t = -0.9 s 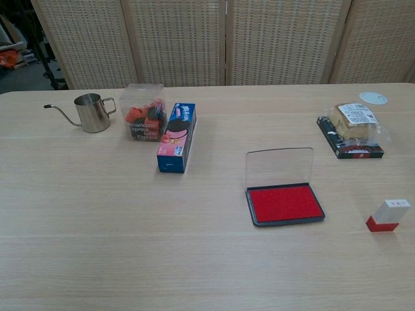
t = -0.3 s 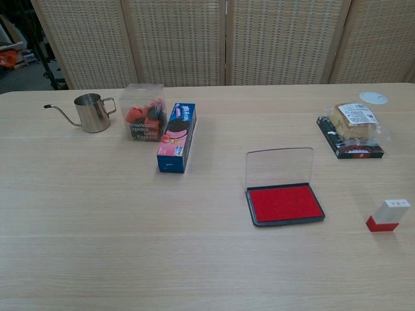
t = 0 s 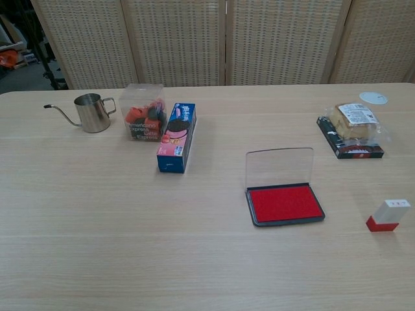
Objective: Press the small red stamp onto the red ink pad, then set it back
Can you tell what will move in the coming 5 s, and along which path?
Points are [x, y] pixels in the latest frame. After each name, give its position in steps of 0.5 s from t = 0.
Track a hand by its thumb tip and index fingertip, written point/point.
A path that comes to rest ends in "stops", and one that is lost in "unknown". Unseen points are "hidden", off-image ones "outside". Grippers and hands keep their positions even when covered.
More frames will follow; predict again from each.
small red and white stamp: [387, 216] [387, 216] [387, 216] [387, 216] [387, 216] [387, 216] [387, 216] [374, 204] [336, 170] [301, 175] [286, 186]
right robot hand: outside [414, 198]/[399, 169] [414, 205]/[395, 179] [413, 211]/[391, 187] [406, 213]/[386, 191] [400, 211]/[385, 194] [395, 213]/[390, 201] [385, 202]/[379, 190] [347, 165]/[339, 154] [308, 169]/[301, 160] [288, 181]/[283, 172]

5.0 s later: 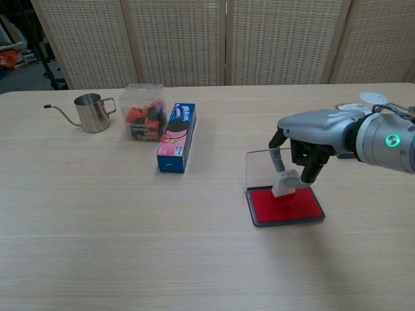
small red and white stamp: [285, 187] [284, 193] [285, 195] [285, 196] [286, 179] [335, 177] [350, 187] [355, 193] [357, 195] stops
right robot hand: [287, 182]/[281, 172] [286, 187]/[281, 178] [287, 192]/[282, 182] [287, 194]/[281, 183] [290, 178]/[284, 165] [339, 174]/[334, 164] [354, 184]/[350, 174] [360, 188]/[355, 178] [362, 190]/[357, 179] [362, 188]/[355, 176] [380, 166]/[363, 142]

